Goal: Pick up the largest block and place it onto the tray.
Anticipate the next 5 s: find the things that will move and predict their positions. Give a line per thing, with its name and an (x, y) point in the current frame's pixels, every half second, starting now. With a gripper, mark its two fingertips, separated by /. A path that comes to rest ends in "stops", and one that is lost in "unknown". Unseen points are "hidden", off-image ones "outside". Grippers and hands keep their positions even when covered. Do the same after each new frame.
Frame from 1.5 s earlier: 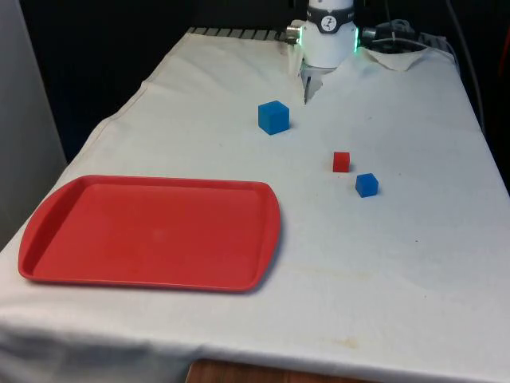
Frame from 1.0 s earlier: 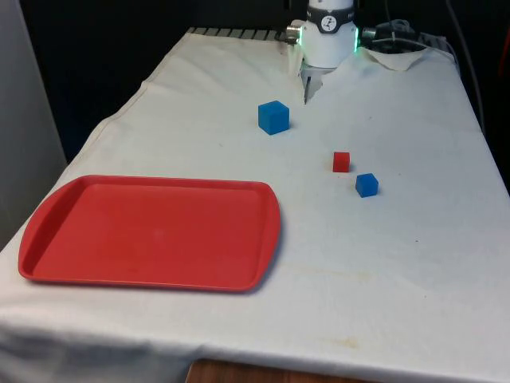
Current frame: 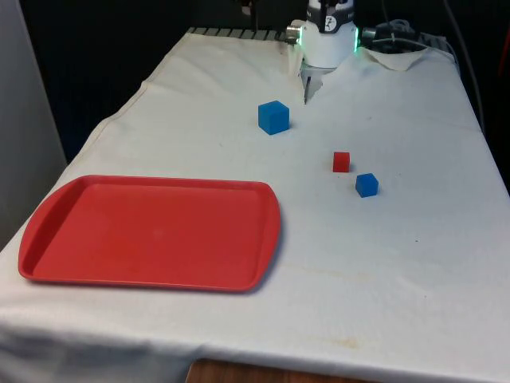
black two-finger gripper: (254, 30)/(322, 32) (245, 49)/(310, 49) (237, 67)/(298, 66) (232, 77)/(291, 77) (229, 85)/(286, 86) (227, 84)/(283, 84) (225, 76)/(282, 76) (226, 83)/(280, 83) (226, 93)/(279, 94) (226, 100)/(277, 100) (226, 106)/(276, 107)

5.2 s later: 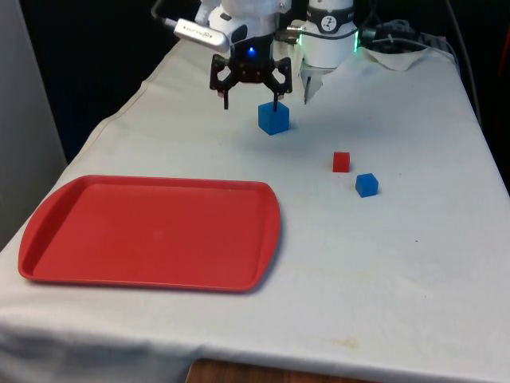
large blue cube: (273, 117) (273, 117) (273, 117) (274, 117) (274, 117) (274, 117) (274, 117) (274, 117) (273, 116) (272, 110) (264, 103)
black two-finger gripper: (226, 109)/(275, 110) (228, 110)/(274, 110) (230, 111)/(275, 109) (234, 106)/(278, 105) (237, 101)/(282, 101) (250, 105)/(294, 102) (249, 111)/(292, 110) (254, 113)/(290, 112) (259, 113)/(287, 112) (257, 107)/(286, 106) (249, 100)/(279, 99)

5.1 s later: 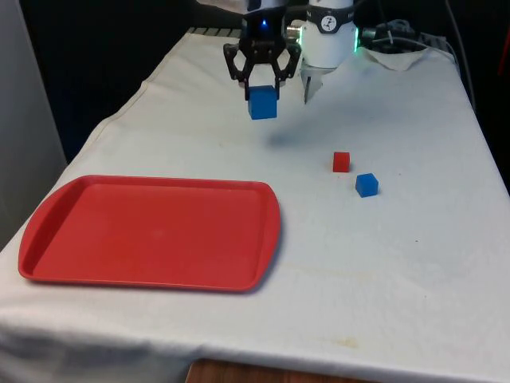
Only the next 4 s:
large blue cube: (262, 102) (252, 104) (238, 109) (219, 118) (200, 135) (181, 156) (171, 175) (167, 193) (163, 211)
black two-finger gripper: (247, 99)/(277, 98) (236, 100)/(268, 100) (221, 105)/(254, 105) (201, 113)/(236, 114) (181, 130)/(217, 131) (162, 151)/(199, 152) (148, 167)/(191, 168) (140, 178)/(191, 180) (131, 190)/(191, 191)

